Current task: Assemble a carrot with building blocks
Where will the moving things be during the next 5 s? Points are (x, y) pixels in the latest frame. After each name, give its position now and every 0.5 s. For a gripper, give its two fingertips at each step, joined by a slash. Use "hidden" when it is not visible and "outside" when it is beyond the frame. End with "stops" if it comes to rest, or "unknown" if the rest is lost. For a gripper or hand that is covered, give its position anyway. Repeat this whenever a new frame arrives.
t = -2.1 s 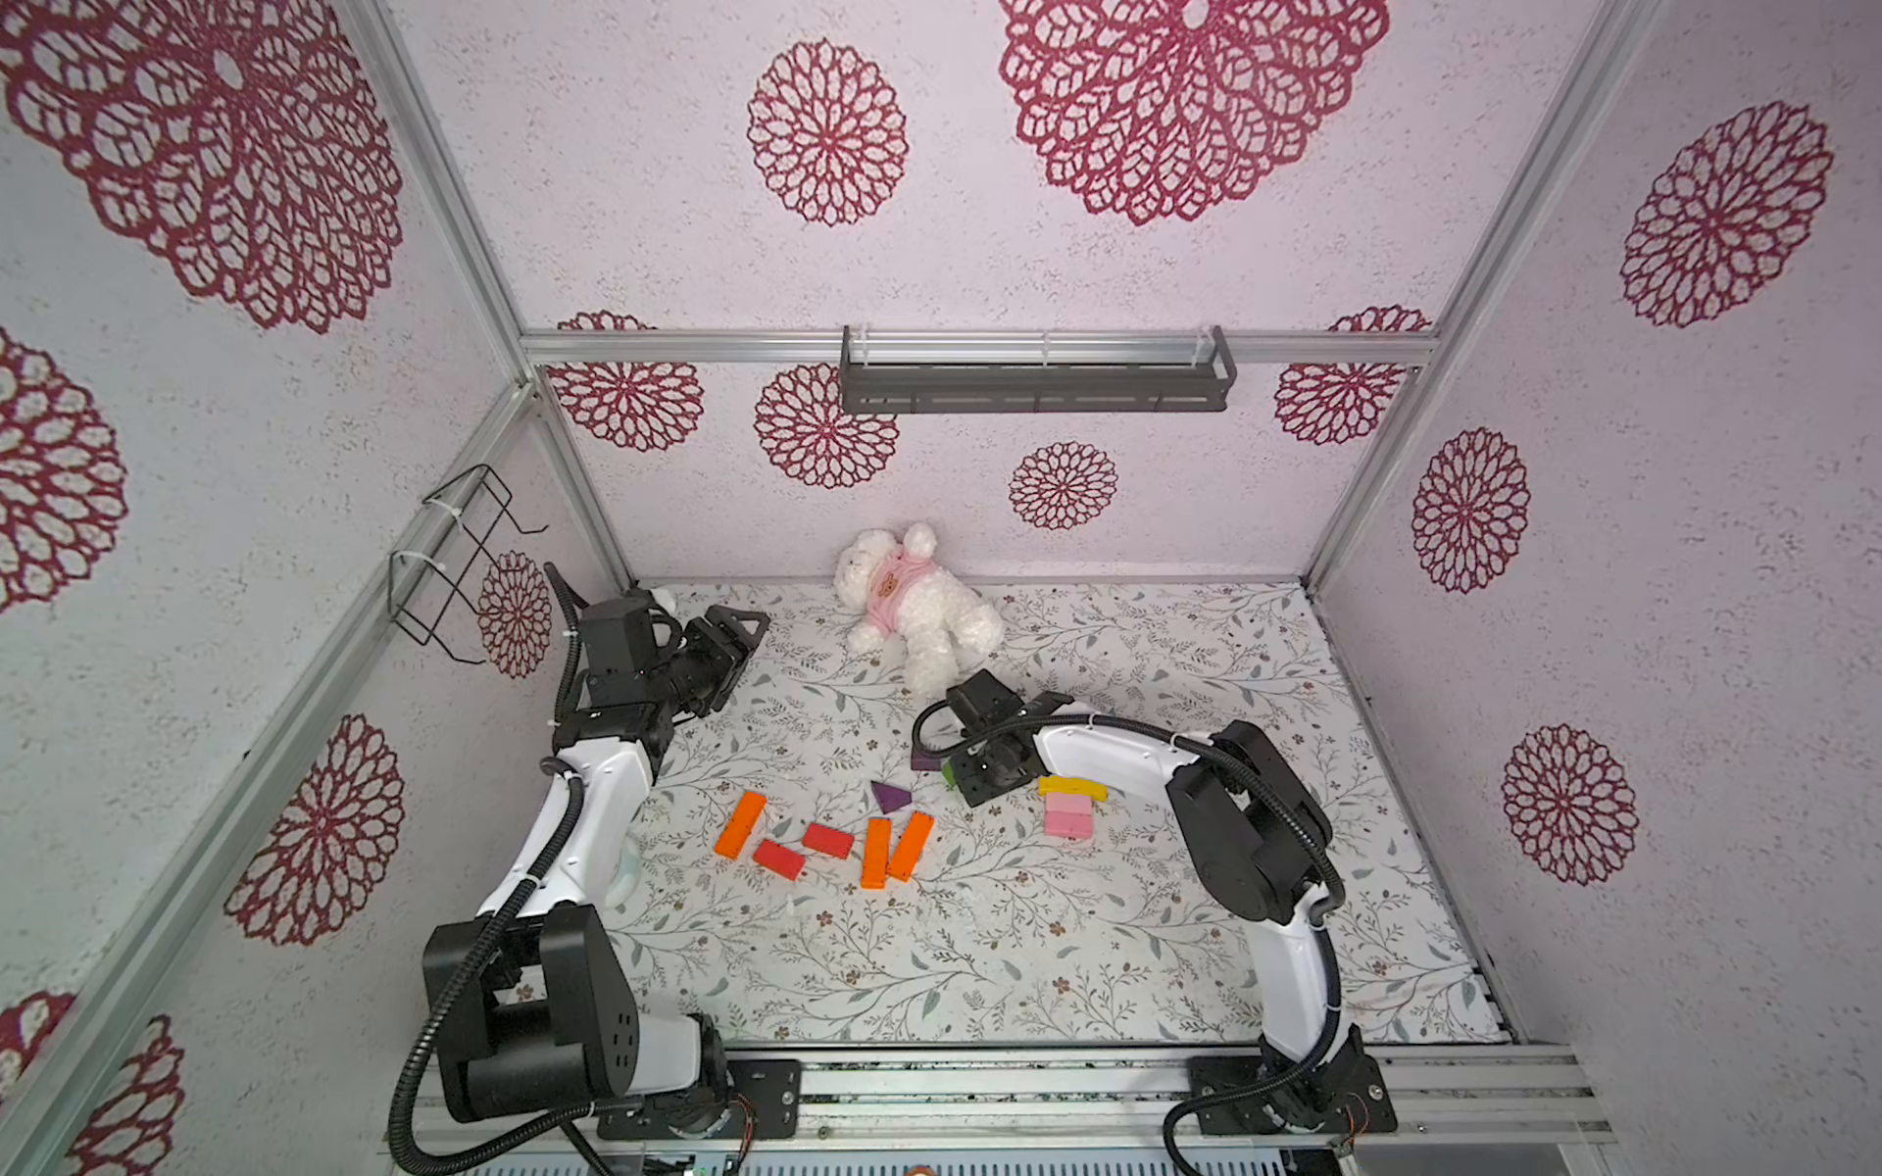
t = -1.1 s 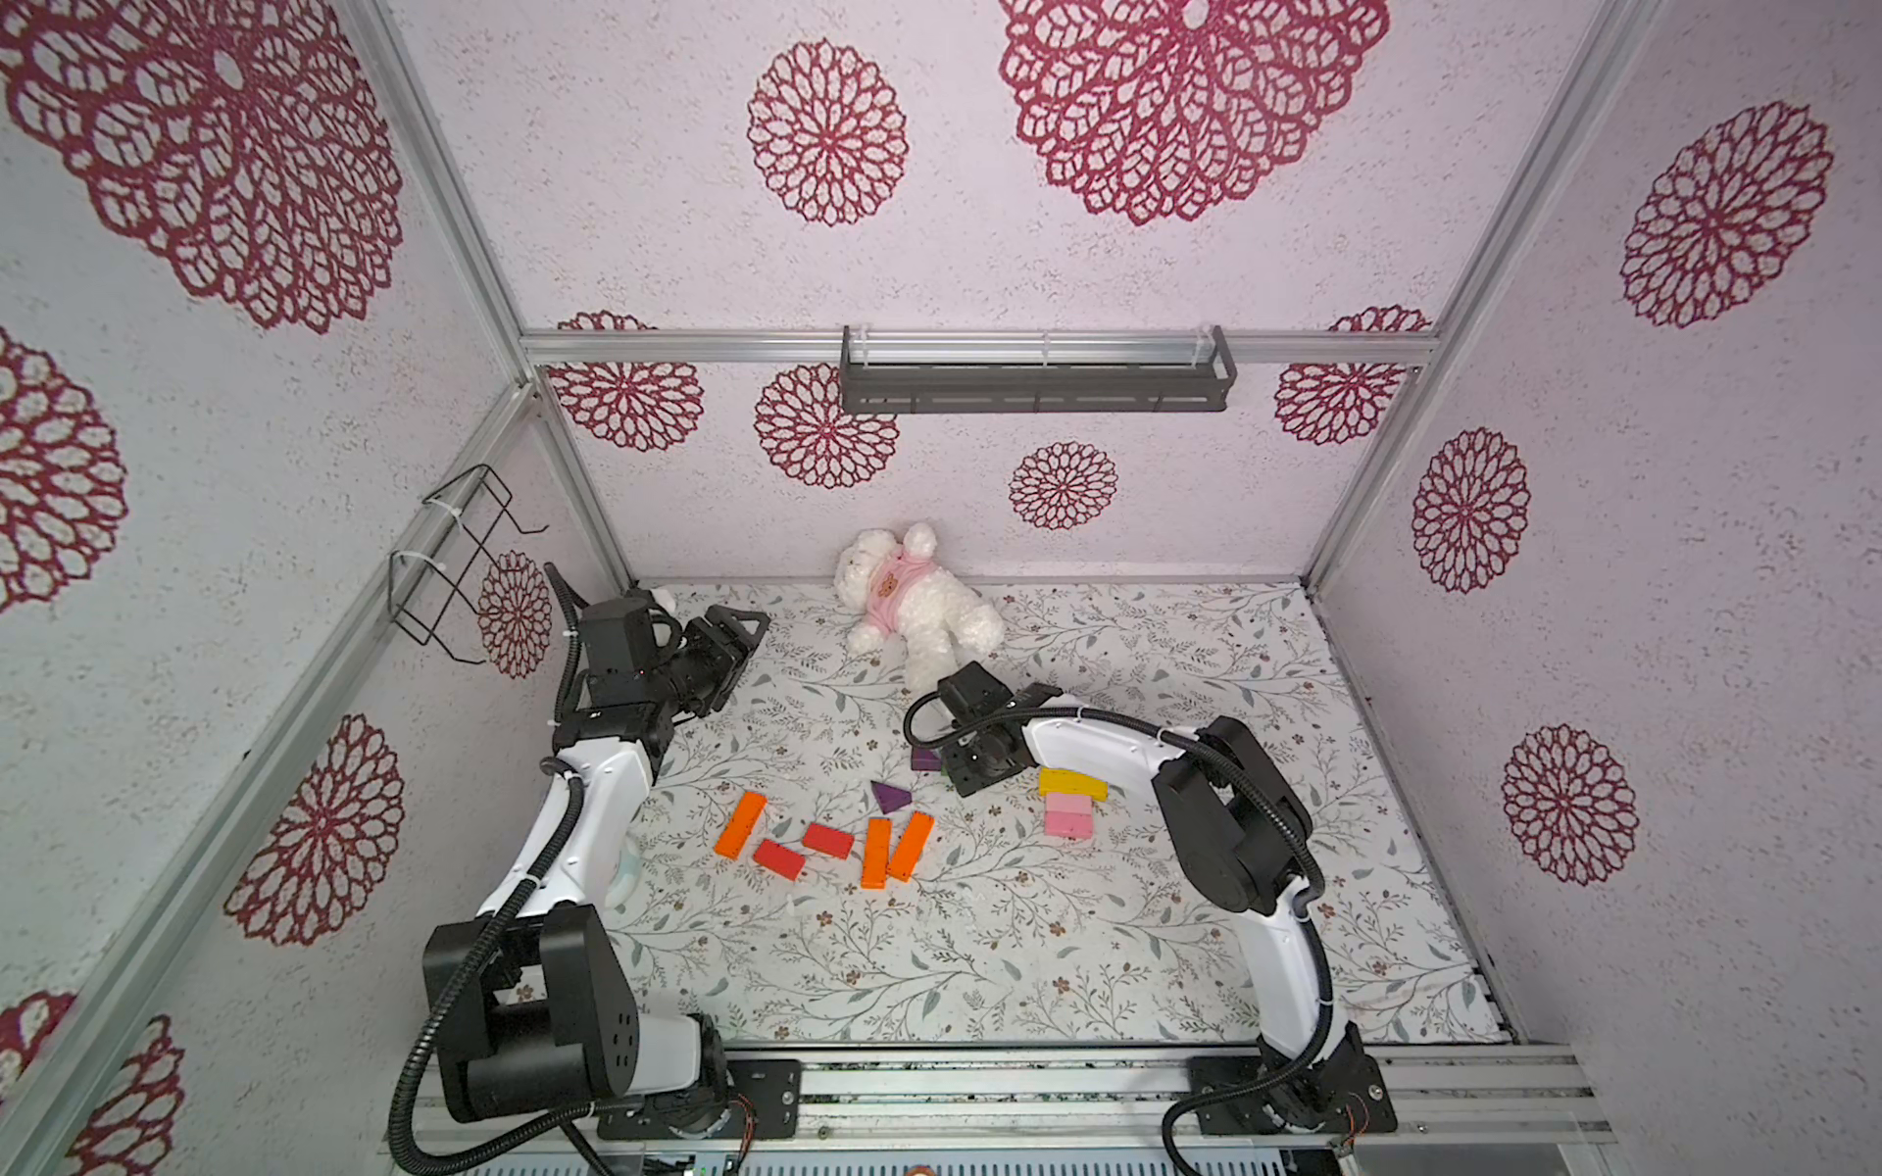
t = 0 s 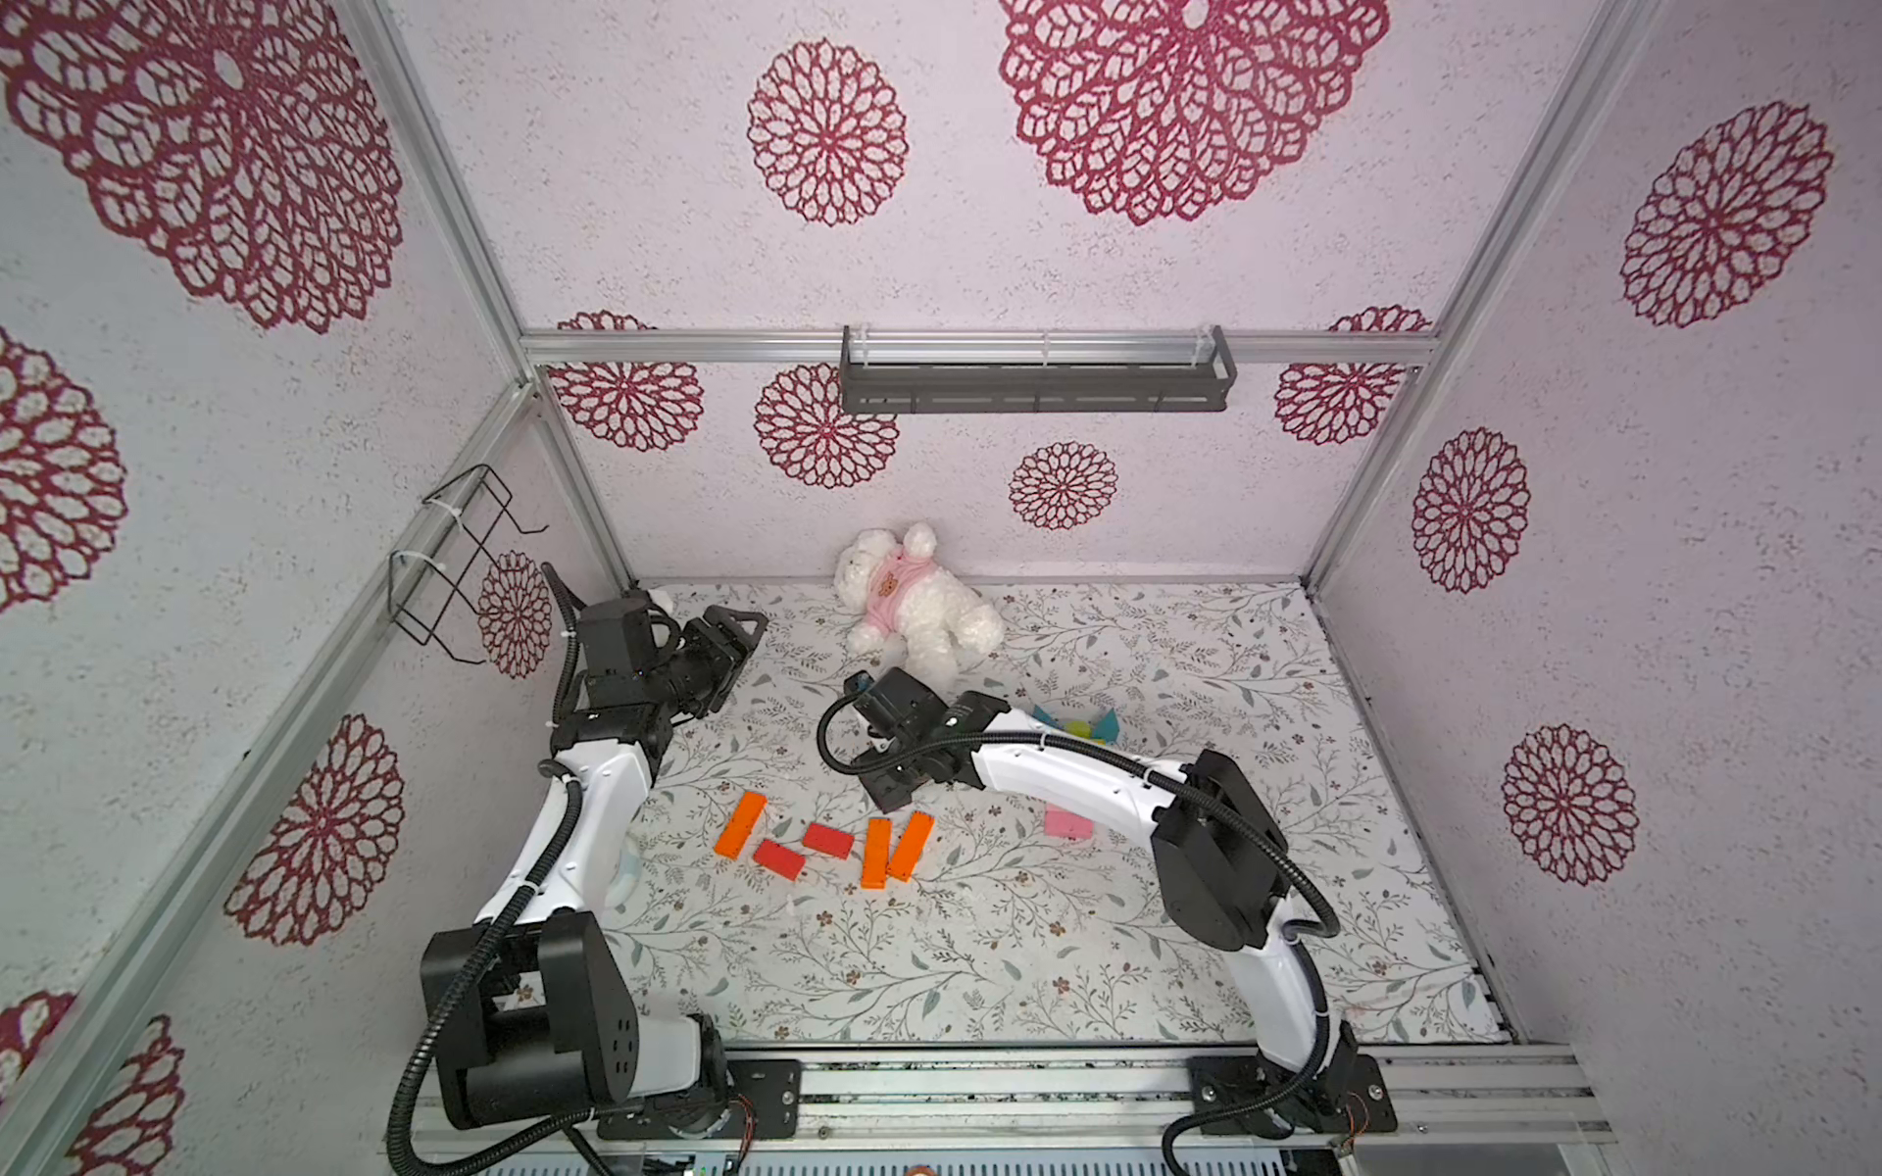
robot's right gripper: (865, 781)/(901, 758) (867, 806)/(898, 785) (876, 804)/(897, 790) (878, 801)/(895, 789) (917, 783)/(935, 772) (993, 775)/(1012, 767) (983, 790)/(1009, 775) (1001, 797)/(1030, 780) (1022, 807)/(1049, 790) (1024, 783)/(1051, 766) (1021, 760)/(1048, 742)

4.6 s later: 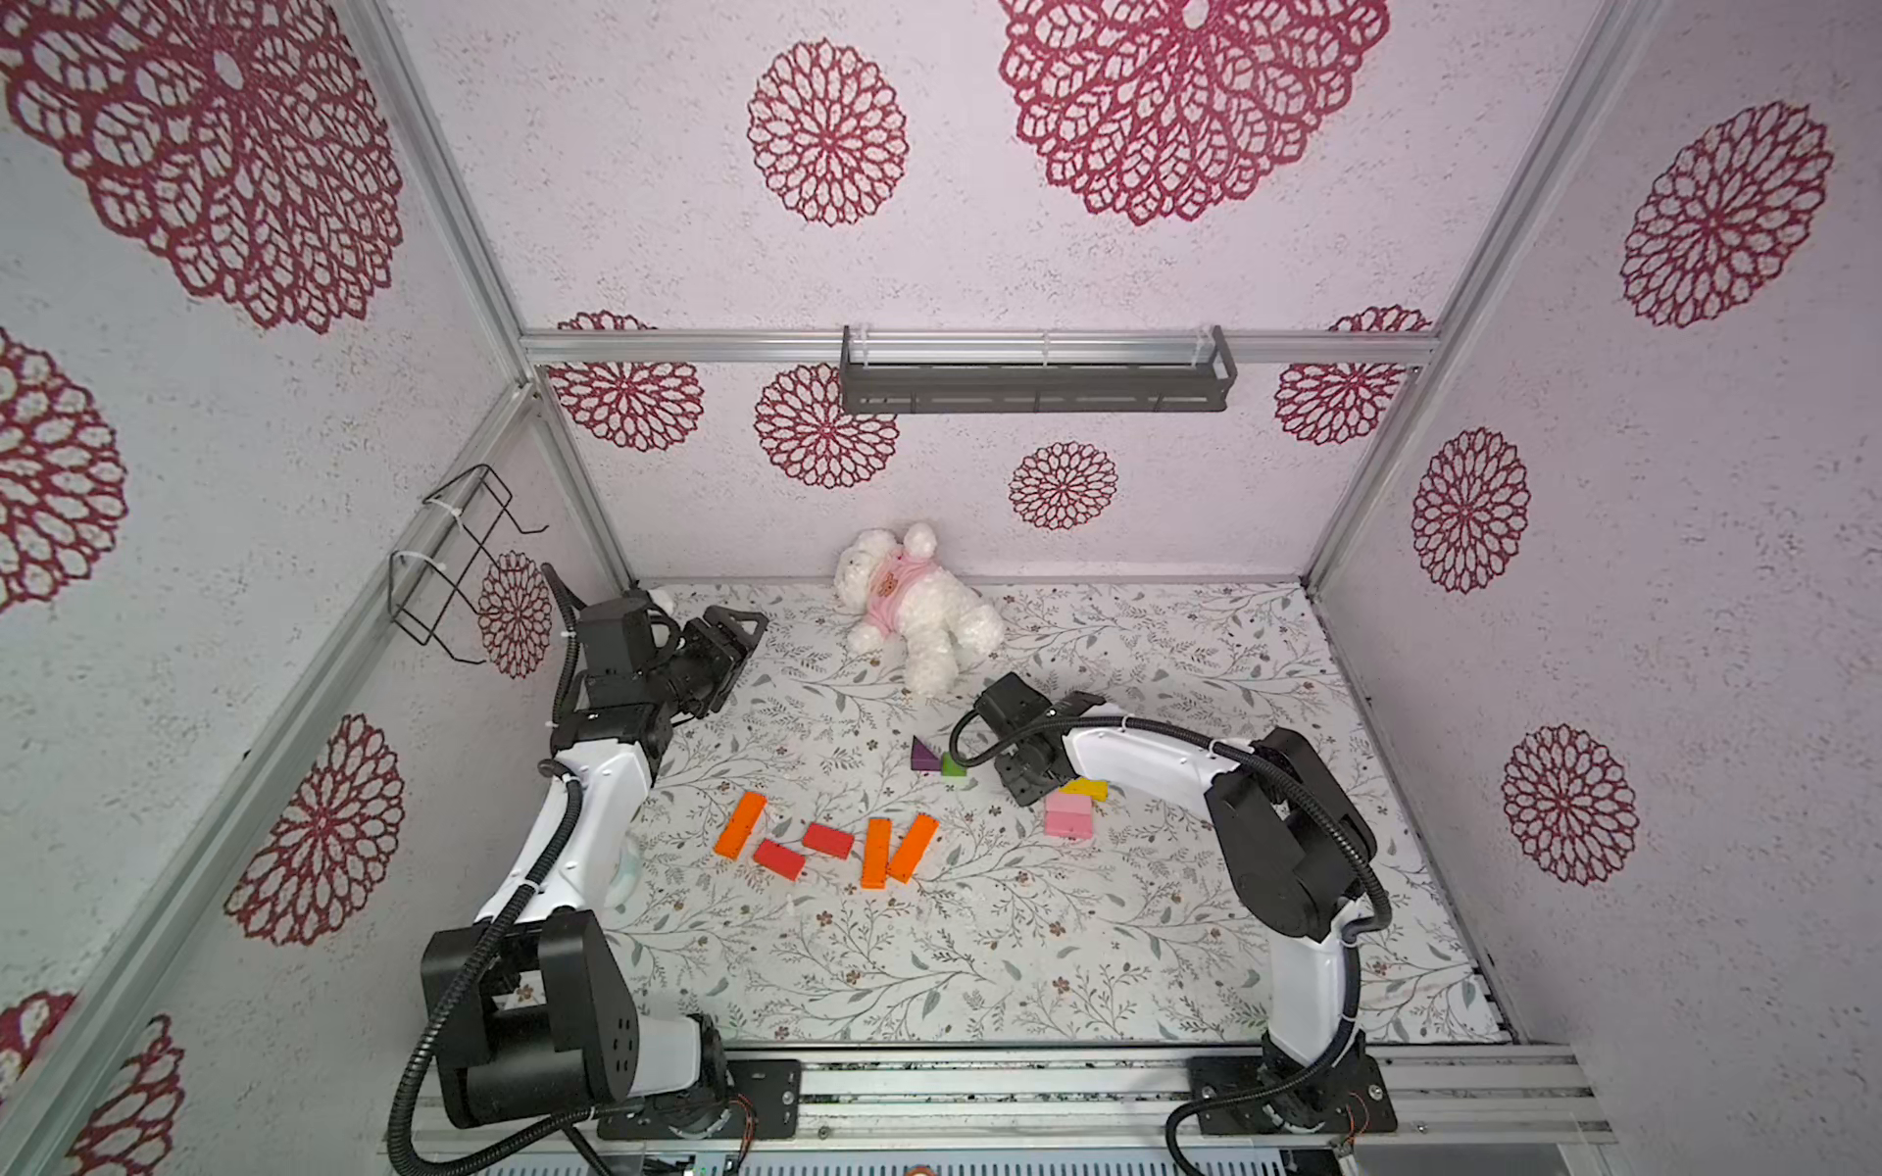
robot's right gripper: (1026, 781)/(1052, 764) (1018, 757)/(1045, 739) (1001, 747)/(1035, 730) (987, 736)/(1022, 721) (982, 747)/(1015, 731) (982, 738)/(1017, 726) (1003, 765)/(1029, 761) (992, 757)/(1015, 755) stops

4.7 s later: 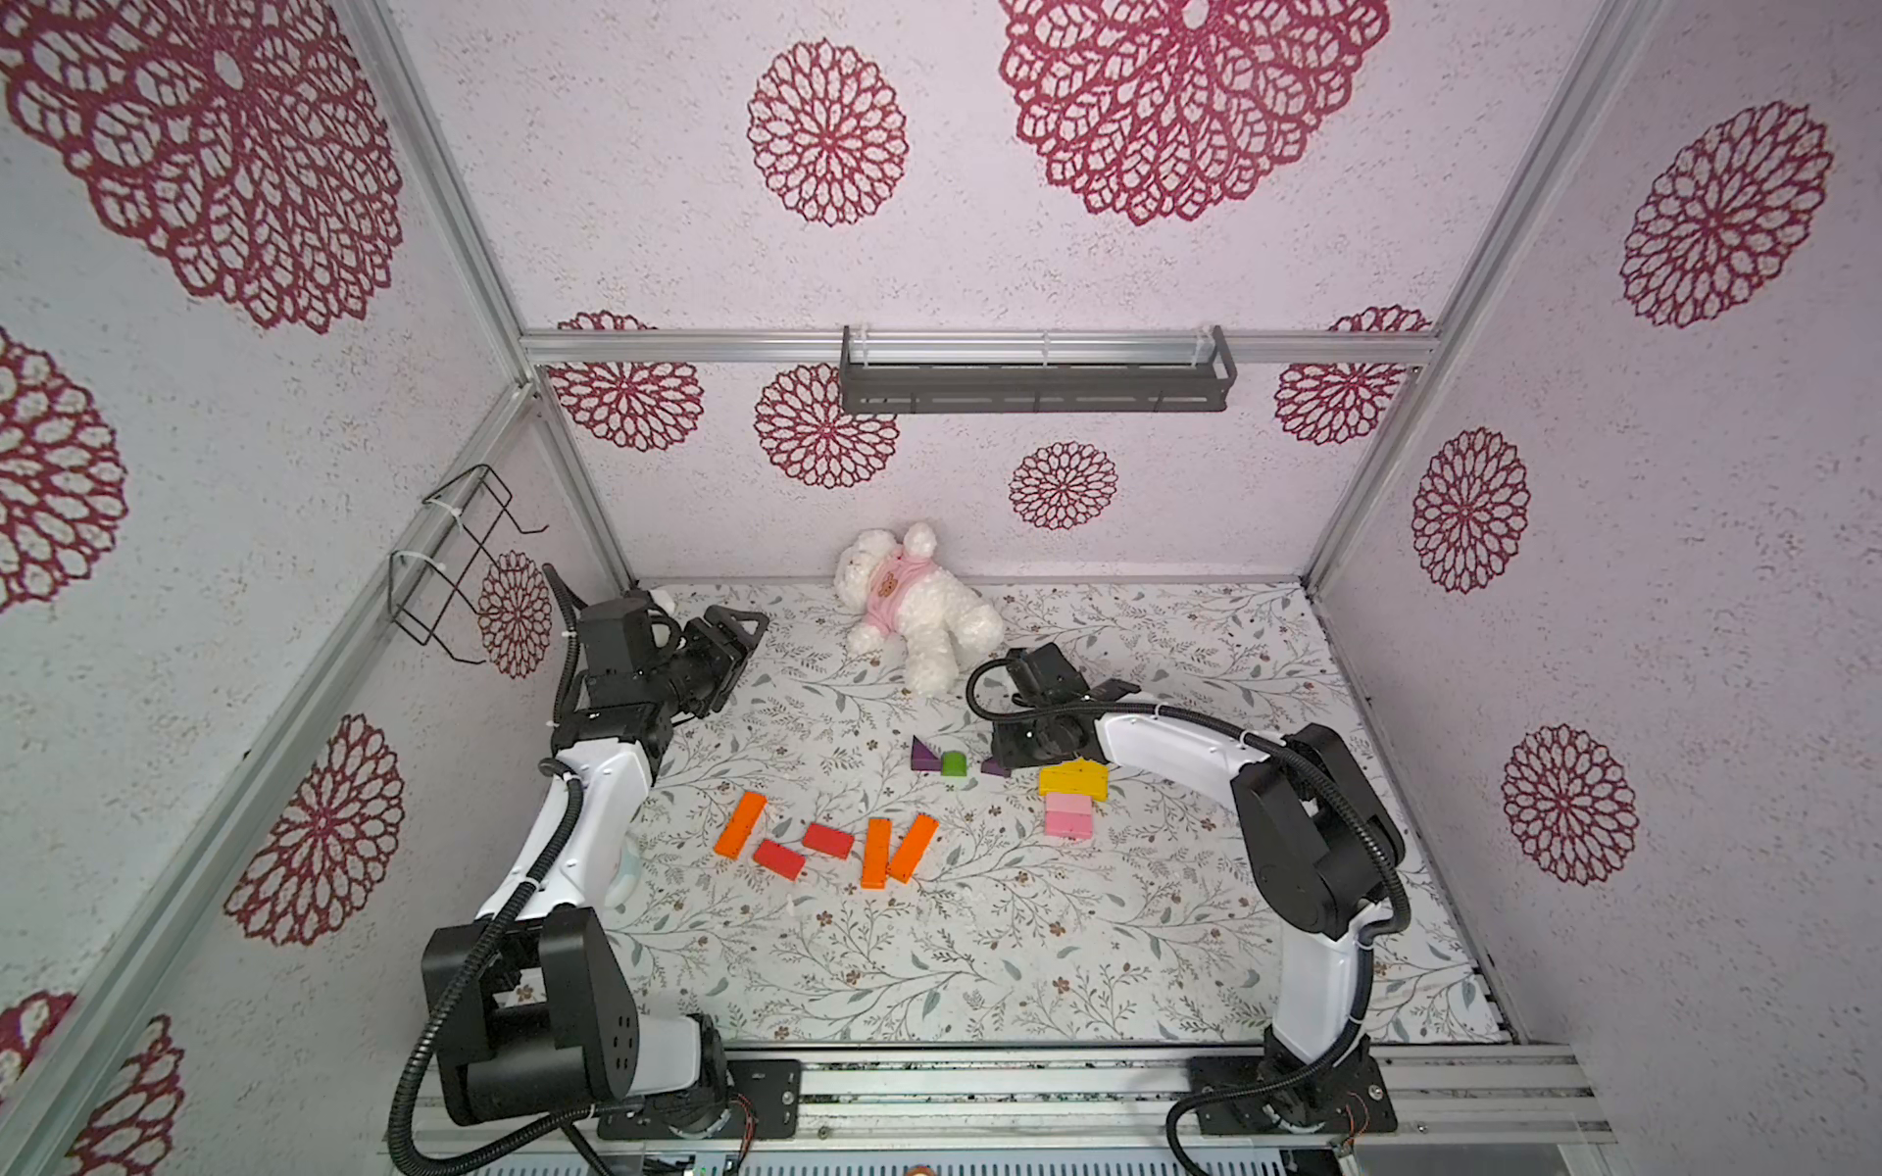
robot's right gripper: (994, 749)/(1017, 747) (996, 747)/(1018, 745) (998, 758)/(1020, 757) (990, 755)/(1012, 754) (988, 756)/(1009, 755) (984, 757)/(1005, 757) (976, 755)/(998, 756) (976, 756)/(1001, 757) (954, 757)/(998, 752) (900, 834)/(951, 829) (915, 838)/(941, 834)

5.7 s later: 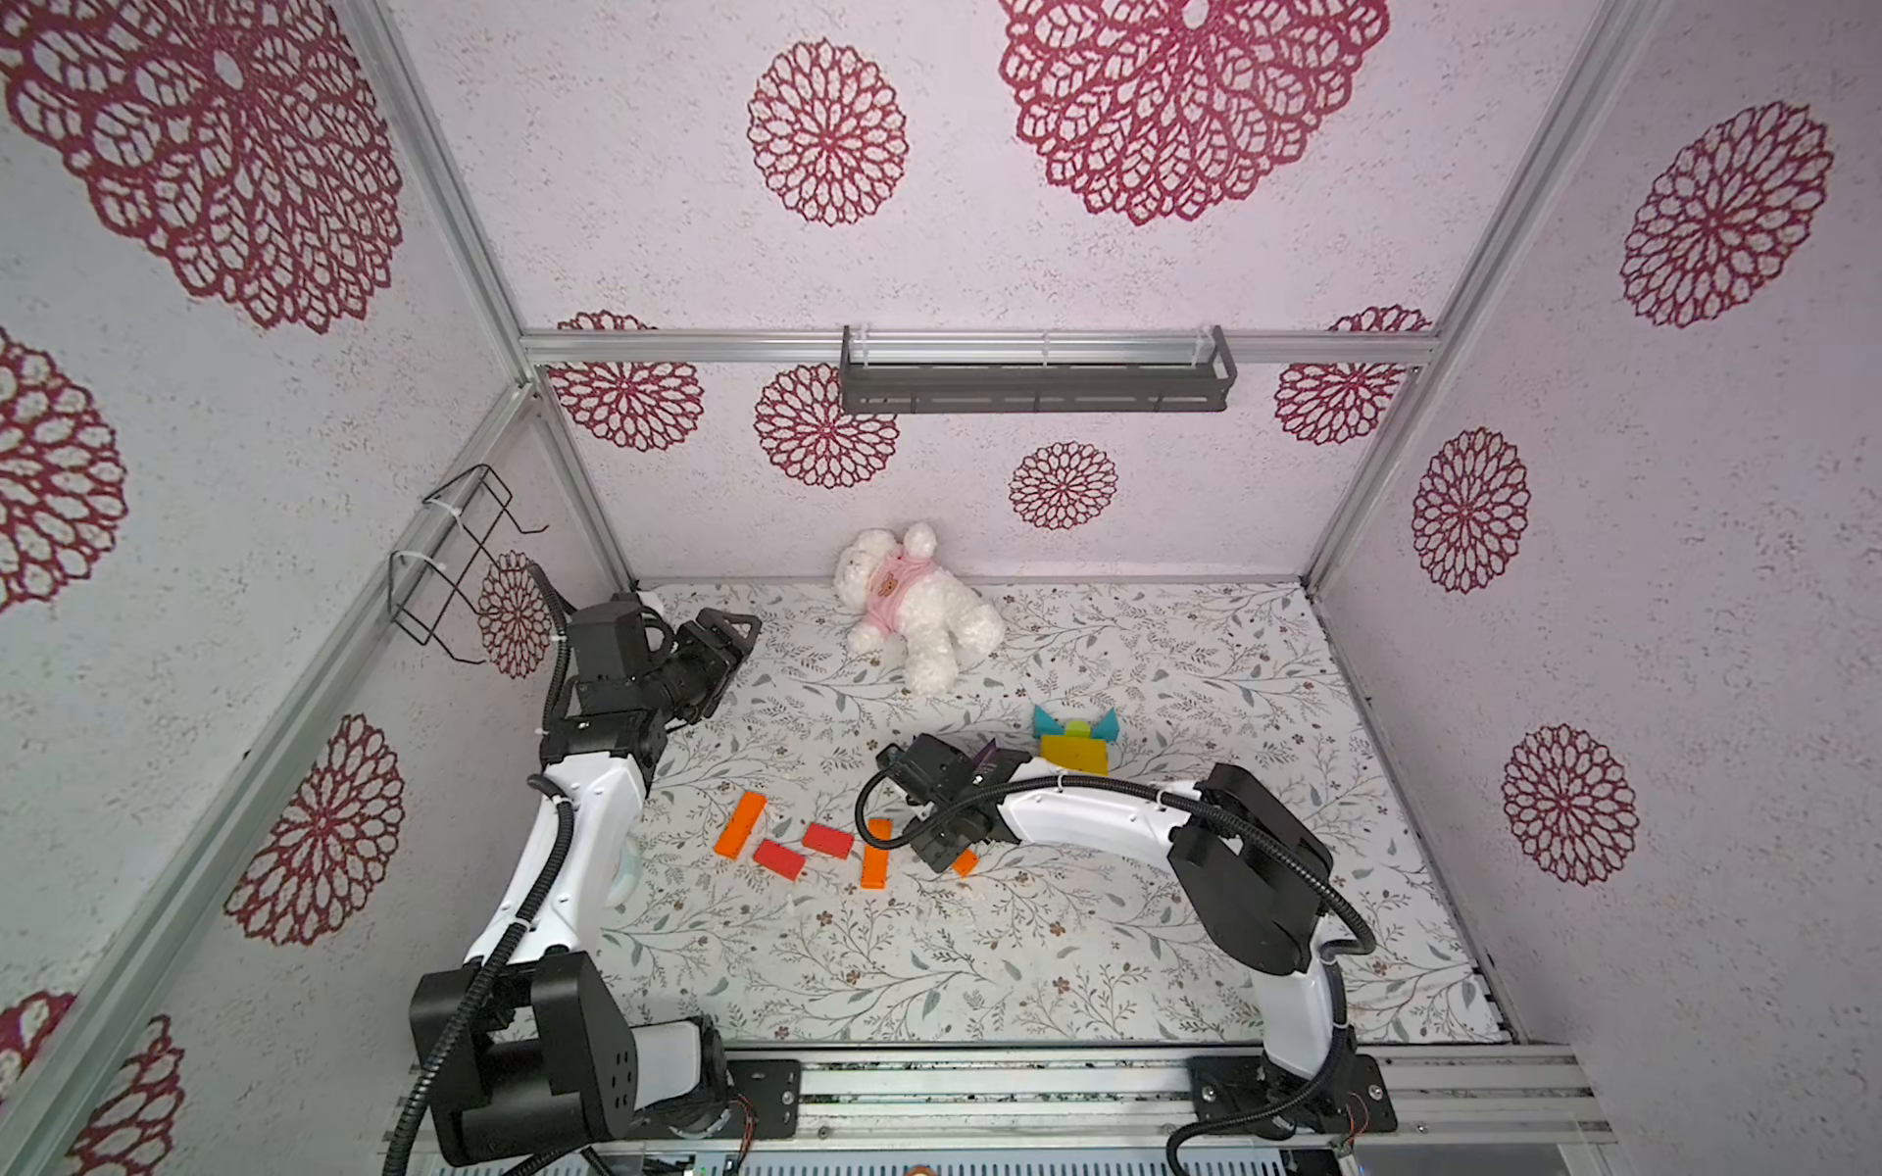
long orange block: (953, 847) (956, 846) (955, 840) (950, 834) (950, 830) hidden hidden hidden hidden hidden (950, 782)
robot's right gripper: (926, 841)/(942, 825) (934, 845)/(946, 821) (940, 836)/(968, 801) (965, 852)/(998, 824) (951, 833)/(991, 812) (910, 838)/(963, 822) (920, 837)/(972, 825) (925, 829)/(975, 819) (923, 809)/(973, 801) (924, 798)/(976, 793) (929, 764)/(986, 760)

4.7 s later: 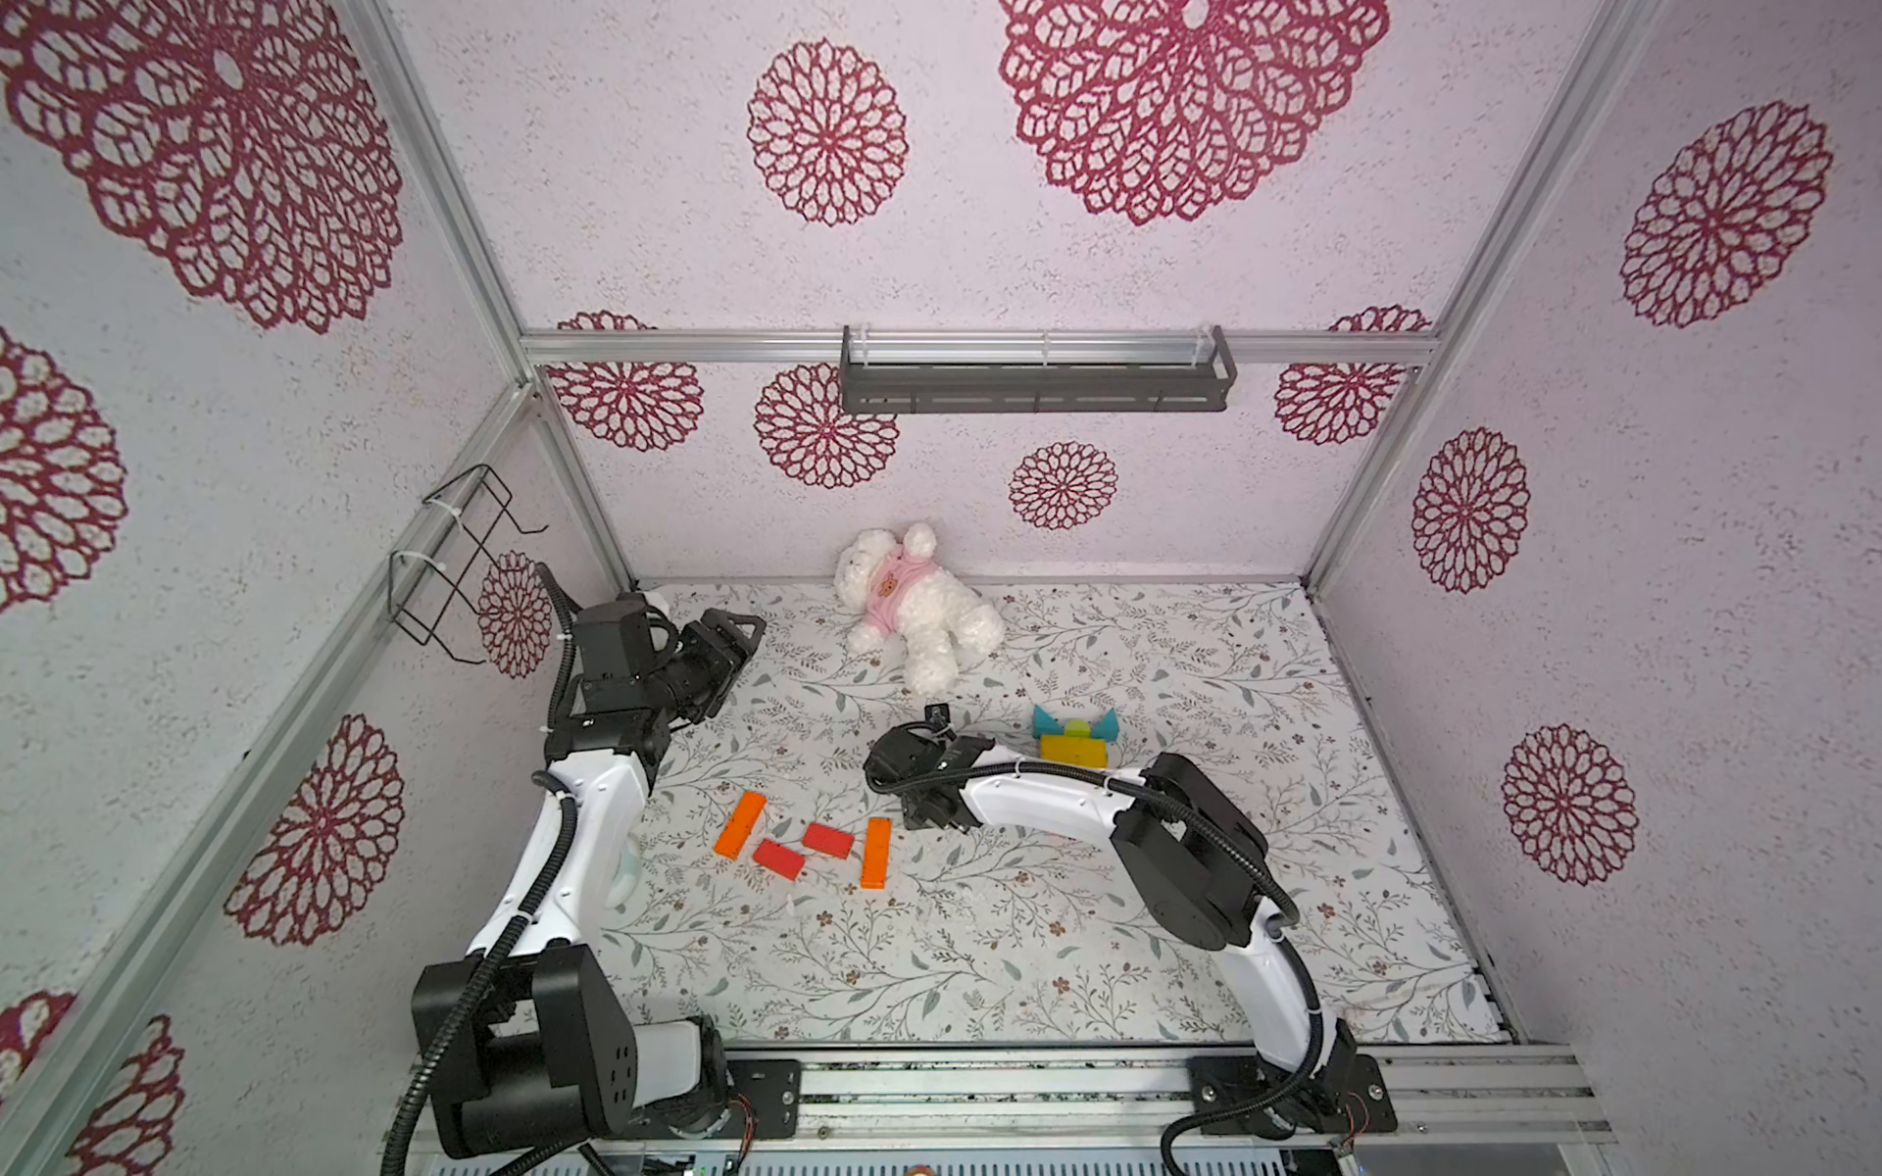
long orange block: (873, 853) (873, 853) (873, 853) (873, 853) (873, 853) (873, 853) (873, 853) (873, 853) hidden hidden (926, 858)
robot's left gripper: (740, 662)/(764, 622) (793, 681)/(824, 645) (887, 770)/(923, 742) (918, 772)/(953, 747) (918, 775)/(954, 750) (919, 788)/(955, 764) (916, 789)/(954, 765) (759, 618)/(808, 586) (647, 678)/(712, 628) stops
robot's right gripper: (925, 797)/(977, 792) (982, 734)/(1041, 735) (1048, 749)/(1108, 751) (1060, 749)/(1121, 752) (1062, 747)/(1123, 750) (1063, 750)/(1124, 753) (1063, 751)/(1124, 754) (964, 781)/(1014, 771) (848, 879)/(899, 850) (873, 878)/(894, 866) (920, 874)/(937, 860)

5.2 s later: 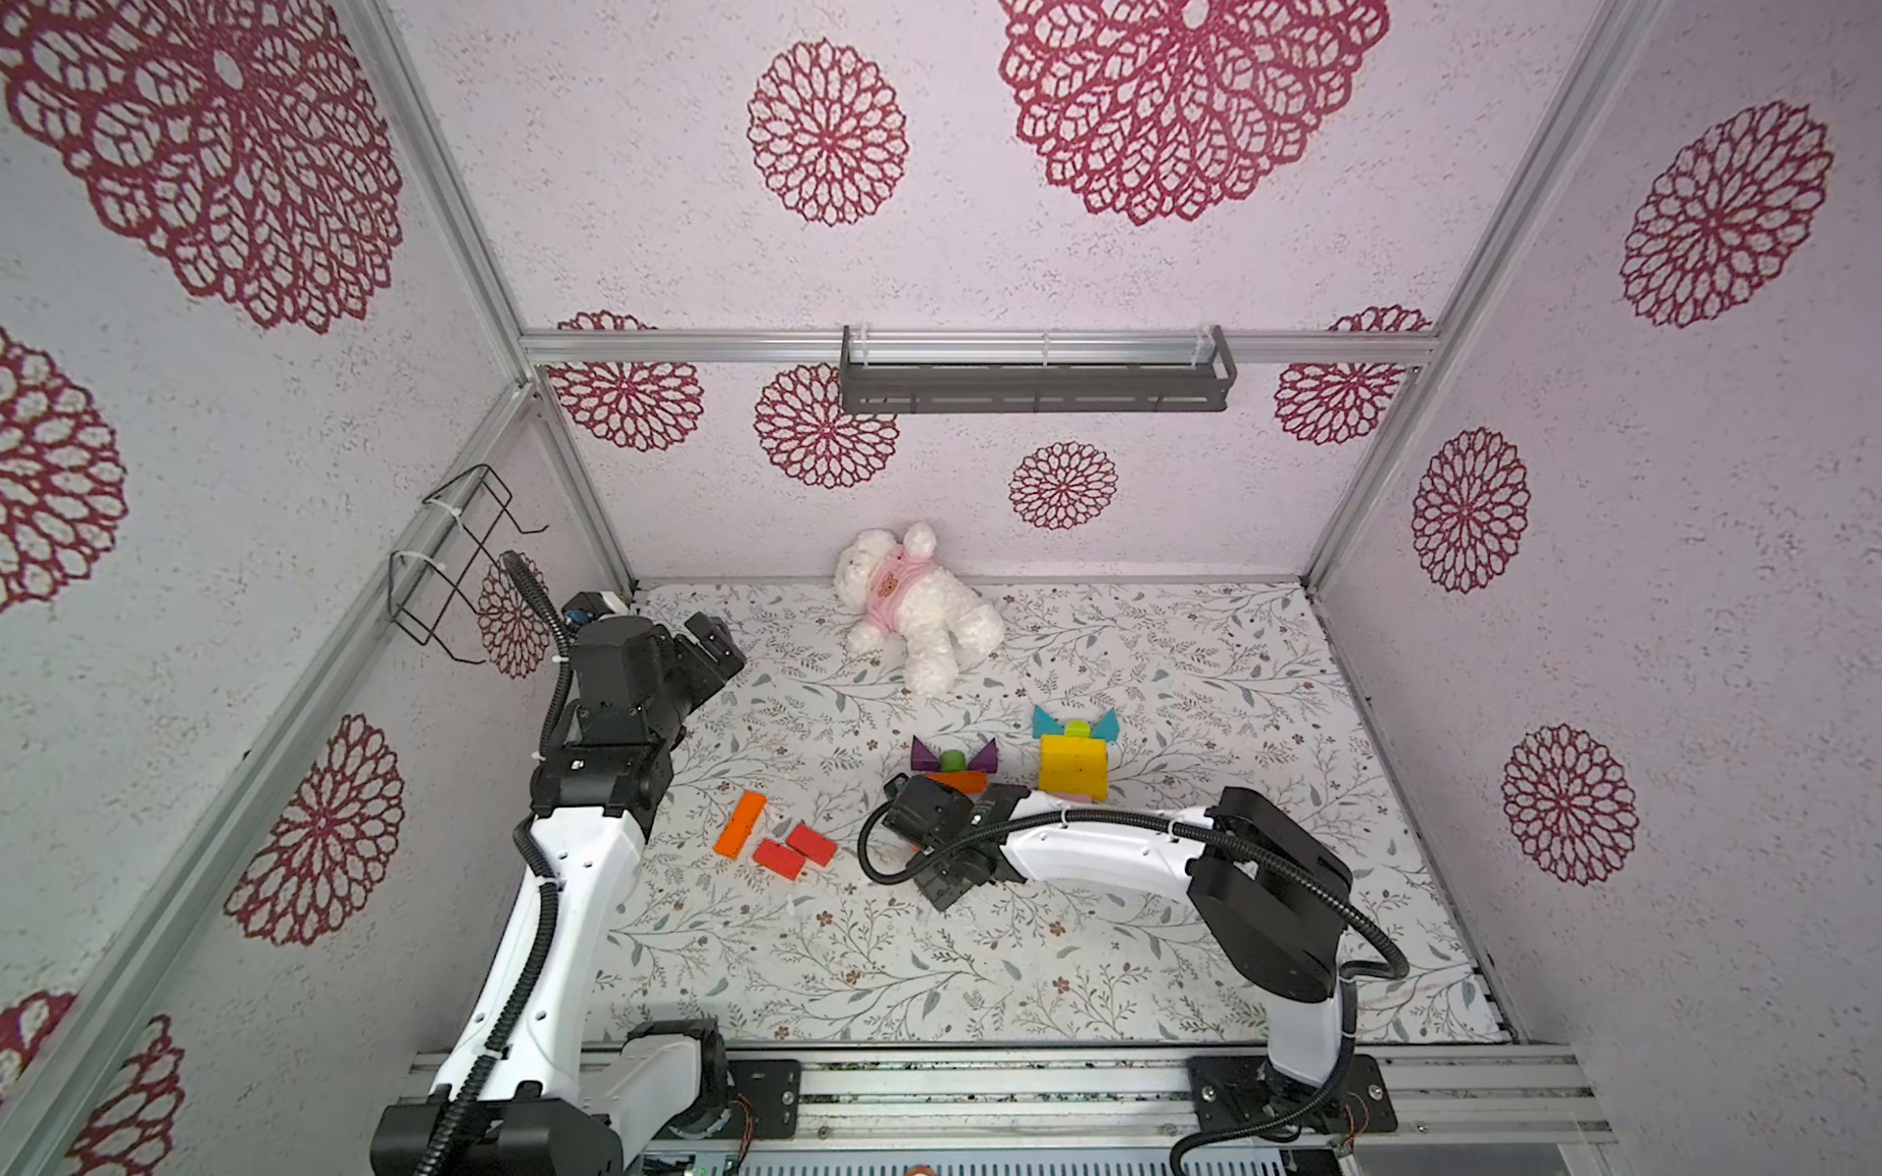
long orange block: (926, 858) (942, 846) (944, 840) (945, 834) (949, 827) (950, 823) hidden hidden hidden hidden hidden
robot's right gripper: (936, 875)/(952, 860) (954, 873)/(976, 850) (975, 848)/(1004, 819) (950, 868)/(988, 832) (959, 846)/(1000, 816) (958, 833)/(1006, 802) (915, 821)/(984, 801) (915, 831)/(984, 817) (916, 829)/(983, 817) (918, 816)/(981, 811) (925, 811)/(989, 807)

